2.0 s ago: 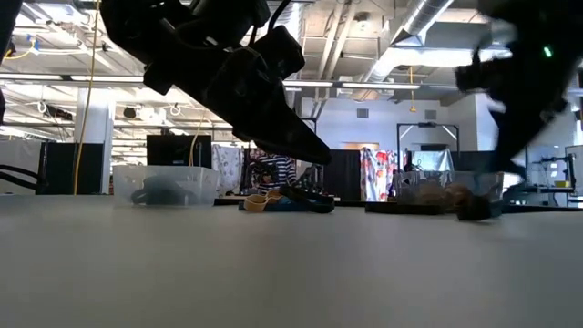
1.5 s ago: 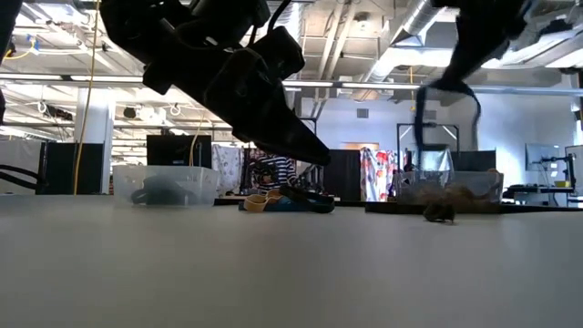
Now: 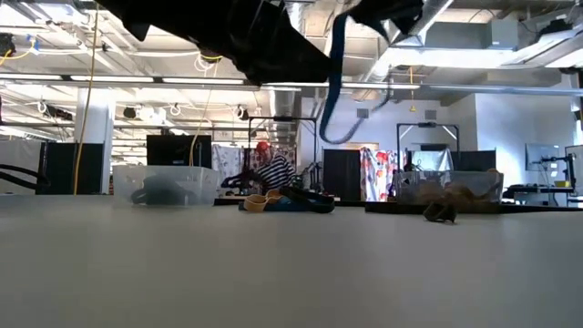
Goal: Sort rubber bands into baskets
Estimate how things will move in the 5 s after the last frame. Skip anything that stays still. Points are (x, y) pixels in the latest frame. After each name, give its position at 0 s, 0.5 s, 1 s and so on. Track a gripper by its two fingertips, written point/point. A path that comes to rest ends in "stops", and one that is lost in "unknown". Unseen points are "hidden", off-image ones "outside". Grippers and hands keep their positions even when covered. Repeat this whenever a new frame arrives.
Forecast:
blue rubber band: (356, 77) (354, 76) (350, 73) (206, 38) hidden hidden hidden hidden hidden hidden hidden
robot's left gripper: (327, 78)/(334, 70) (326, 73)/(336, 65) (328, 61)/(328, 61) outside outside outside outside outside (105, 17)/(81, 2) (166, 68)/(163, 76) (238, 96)/(238, 106)
robot's right gripper: (354, 19)/(354, 20) (335, 13)/(335, 14) (340, 14)/(340, 16) (357, 12)/(346, 36) (374, 47)/(361, 65) (419, 77)/(401, 91) (505, 94)/(475, 106) outside (484, 144)/(479, 137) (441, 200)/(444, 191) (434, 222)/(436, 220)

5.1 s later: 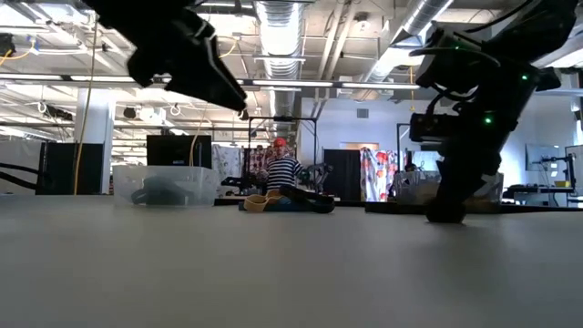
small black rubber band: (445, 213) (428, 194) (379, 133) (368, 110) (365, 103) (363, 101) (330, 106) (275, 112) (220, 118) (175, 153) (150, 190)
robot's left gripper: (245, 98)/(245, 107) (267, 111)/(269, 116) (313, 123)/(317, 119) (352, 103)/(355, 86) (360, 94)/(366, 78) (364, 89)/(364, 88) (365, 88)/(365, 88) (314, 86)/(314, 86) (224, 103)/(224, 103) (186, 153)/(186, 153) (175, 166)/(178, 167)
robot's right gripper: (433, 221)/(433, 220) (416, 203)/(416, 203) (365, 143)/(365, 143) (352, 118)/(351, 118) (346, 106)/(345, 106) (346, 107)/(346, 108) (346, 107)/(344, 111) (350, 113)/(348, 120) (371, 128)/(367, 134) (433, 141)/(416, 153) outside/(540, 180)

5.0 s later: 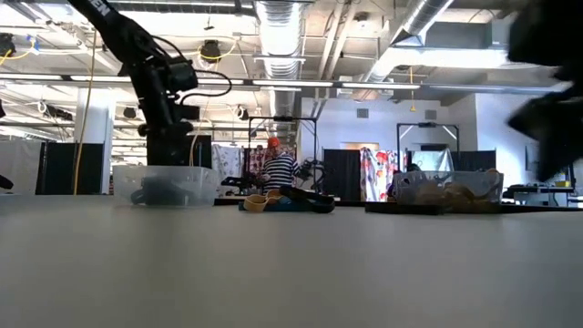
small black rubber band: hidden hidden hidden hidden hidden hidden hidden (537, 99) (515, 105) (433, 77) (348, 69)
large black rubber band: hidden hidden hidden hidden hidden hidden hidden (474, 123) (521, 186) (552, 228) (552, 228)
robot's left gripper: (175, 166)/(178, 167) (192, 133)/(201, 133) (223, 109)/(227, 105) (231, 93)/(234, 87) (232, 87)/(234, 80) (238, 92)/(237, 82) (250, 121)/(245, 117) (290, 84)/(289, 74) (310, 121)/(308, 113) (332, 80)/(333, 66) (340, 58)/(340, 40)
robot's right gripper: outside/(540, 180) outside outside outside outside outside outside (554, 11)/(553, 12) (567, 98)/(567, 98) (429, 53)/(428, 54) (338, 59)/(338, 59)

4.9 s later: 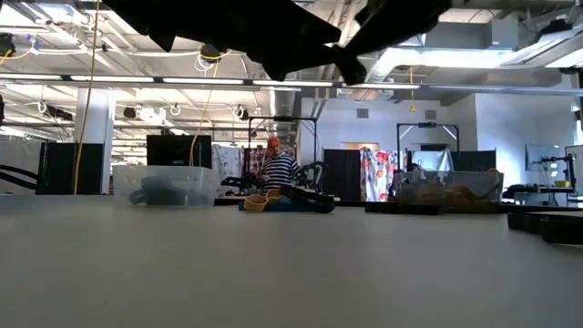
small black rubber band: (351, 67) (337, 77) (338, 82) (333, 86) (298, 91) (224, 127) (182, 163) (179, 176) (185, 183) (189, 190) (189, 190)
robot's left gripper: (341, 56)/(341, 37) (332, 79)/(328, 65) (331, 74)/(330, 71) (332, 69)/(332, 69) (298, 81)/(298, 81) (221, 120)/(221, 120) (188, 162)/(188, 162) (190, 161)/(199, 159) (257, 118)/(260, 108) (319, 115)/(313, 107) (426, 150)/(424, 150)
robot's right gripper: (346, 53)/(346, 53) (334, 59)/(334, 59) (336, 66)/(336, 66) (342, 79)/(340, 82) (369, 112)/(364, 112) (409, 153)/(400, 149) (433, 156)/(421, 152) (449, 156)/(437, 151) (560, 173)/(527, 161) outside outside

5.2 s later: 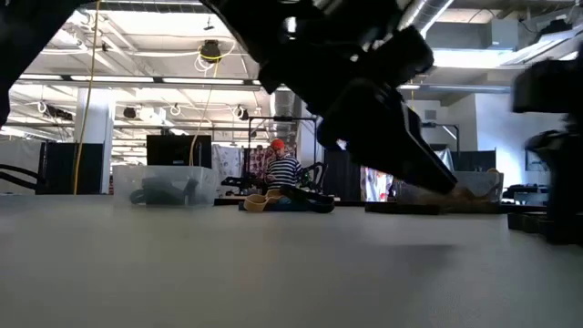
large black rubber band: (552, 228) (520, 221) (527, 223) (512, 225) (493, 226) (471, 226) (415, 193) (297, 130) (203, 125) (152, 169) (147, 183)
robot's left gripper: (454, 179)/(452, 185) (472, 194)/(469, 204) (461, 202)/(458, 213) (483, 186)/(482, 193) (460, 208)/(453, 217) (448, 236)/(441, 244) (422, 184)/(422, 184) (276, 108)/(276, 108) (184, 101)/(184, 101) (128, 147)/(128, 147) (145, 160)/(145, 161)
robot's right gripper: outside/(550, 231) (497, 218)/(484, 215) (525, 187)/(507, 189) outside/(568, 245) (488, 232)/(476, 229) (512, 235)/(496, 233) (520, 200)/(504, 202) (510, 193)/(495, 192) (512, 188)/(497, 186) (514, 185)/(499, 183) (499, 185)/(487, 183)

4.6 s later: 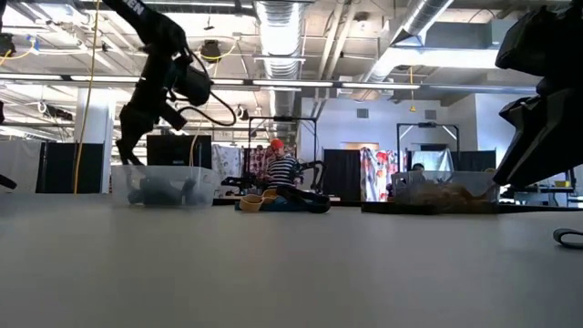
large black rubber band: (142, 178) (148, 185) (153, 190) stops
small black rubber band: (573, 238) (573, 238) (573, 238) (573, 238) (573, 238) (573, 238) (530, 211) (459, 167) (426, 149) (402, 137) (351, 135)
robot's left gripper: (125, 154)/(125, 154) (150, 160)/(150, 162) (190, 160)/(195, 163) (233, 153)/(237, 149) (286, 125)/(283, 117) (311, 171)/(304, 168) (328, 211)/(322, 213) (387, 158)/(383, 154) (398, 140)/(399, 142) (395, 140)/(395, 143) (378, 153)/(378, 153)
robot's right gripper: (512, 185)/(497, 183) (499, 184)/(487, 183) (499, 184)/(487, 183) (547, 190)/(522, 191) outside outside outside (492, 166)/(490, 166) (402, 135)/(401, 136) (399, 134)/(398, 135) (418, 157)/(409, 159)

